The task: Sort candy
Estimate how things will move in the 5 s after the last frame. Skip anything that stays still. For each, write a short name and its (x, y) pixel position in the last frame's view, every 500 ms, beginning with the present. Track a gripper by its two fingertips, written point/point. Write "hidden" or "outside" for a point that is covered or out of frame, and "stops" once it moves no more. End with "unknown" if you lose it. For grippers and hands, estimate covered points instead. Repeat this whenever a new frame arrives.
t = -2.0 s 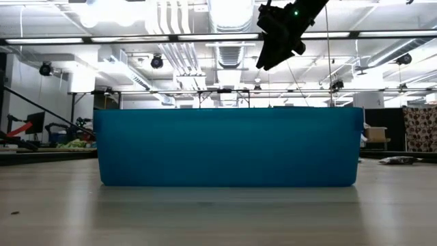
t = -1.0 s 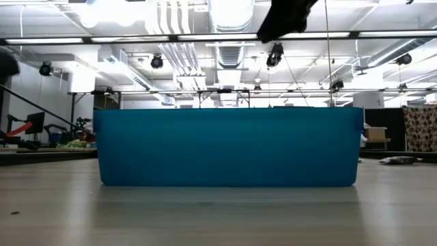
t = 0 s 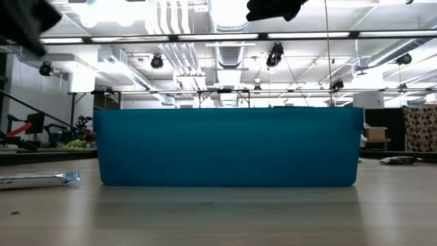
silver and blue candy bar: (29, 180) (29, 180) (27, 180) (26, 178) (24, 181) (24, 181) (26, 179) (27, 177) (25, 176) (26, 138) (29, 74)
robot's left gripper: (45, 46)/(43, 45) (37, 152)/(3, 157) (31, 183)/outside (17, 179)/(8, 183) (13, 127)/(6, 127) (25, 136)/(13, 136) (24, 175)/outside (18, 188)/(15, 189) (8, 180)/(7, 180) outside (22, 71)/(22, 71)

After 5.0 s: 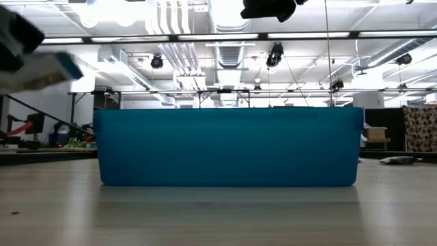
silver and blue candy bar: (29, 74) (92, 3) (163, 2) (185, 4) (219, 71) hidden hidden hidden hidden hidden hidden
robot's left gripper: (22, 71)/(22, 71) outside outside outside outside (167, 11)/(167, 7) (167, 36)/(165, 33) (173, 48)/(172, 47) (165, 34)/(166, 34) (165, 31)/(166, 32) (168, 34)/(169, 34)
robot's right gripper: (245, 8)/(243, 18) outside outside outside (218, 44)/(217, 45) (240, 82)/(234, 87) (308, 93)/(304, 98) (361, 116)/(363, 114) (401, 145)/(395, 139) (404, 160)/(399, 154) (400, 164)/(398, 163)

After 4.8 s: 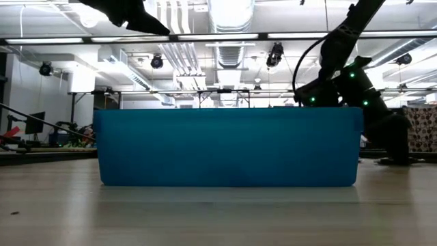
dark brown candy packet: (397, 161) (371, 147) (309, 103) (219, 74) (208, 92) hidden hidden hidden hidden hidden hidden
robot's left gripper: (167, 33)/(168, 33) (170, 35)/(170, 36) (154, 61)/(154, 61) (135, 78)/(135, 75) (114, 78)/(114, 71) (64, 61)/(68, 49) outside outside outside outside outside
robot's right gripper: (406, 168)/(402, 163) (388, 153)/(388, 153) (306, 110)/(306, 110) (218, 78)/(218, 78) (204, 101)/(204, 101) (199, 100)/(204, 103) (201, 102)/(206, 105) (201, 103)/(206, 107) (210, 105)/(214, 109) stops

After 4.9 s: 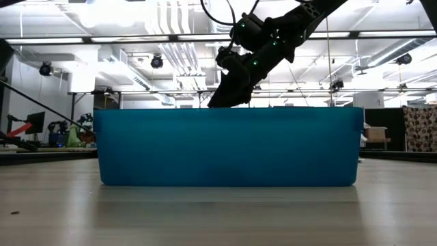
gray candy packet: hidden hidden hidden (70, 1) (147, 3) (190, 10) (208, 16) (208, 21) (213, 35) (236, 63) (255, 75)
robot's left gripper: outside outside outside (94, 2)/(94, 2) outside (194, 1)/(194, 1) (214, 8)/(214, 8) (213, 11)/(214, 9) (204, 22)/(209, 15) (185, 18)/(188, 11) (176, 29)/(181, 24)
robot's right gripper: (212, 106)/(216, 110) (212, 106)/(216, 110) (213, 103)/(217, 107) (226, 69)/(227, 76) (235, 41)/(233, 51) (215, 24)/(212, 39) (199, 28)/(198, 41) (199, 34)/(199, 35) (204, 51)/(204, 53) (238, 87)/(238, 88) (266, 101)/(266, 103)

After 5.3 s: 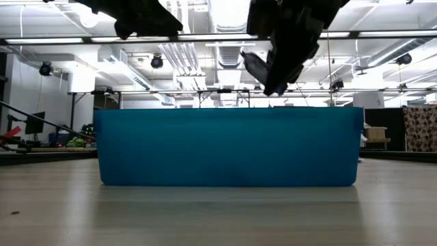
gray candy packet: (264, 72) (266, 53) hidden hidden hidden hidden hidden hidden hidden hidden hidden
robot's left gripper: (176, 32)/(181, 28) (176, 36)/(180, 31) (178, 42)/(183, 39) (178, 43)/(183, 39) (180, 39)/(184, 37) (180, 38)/(184, 37) stops
robot's right gripper: (268, 91)/(267, 93) (268, 74)/(266, 78) (264, 72)/(261, 82) (292, 73)/(290, 85) (389, 98)/(390, 102) outside outside outside outside (433, 113)/(433, 113) (356, 43)/(356, 43)

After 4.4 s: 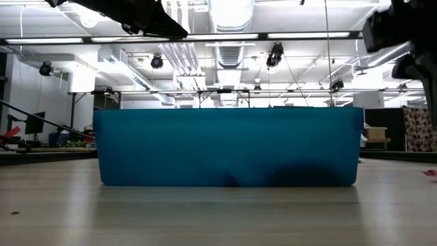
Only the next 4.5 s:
red and white candy packet: (434, 173) (434, 173) (434, 173) (434, 173) (433, 171) (431, 169) (427, 170) (423, 170) stops
robot's right gripper: outside (362, 53)/(362, 53) (402, 73)/(400, 74) outside outside outside outside (408, 110)/(408, 110) (411, 121)/(422, 124) (416, 149)/outside

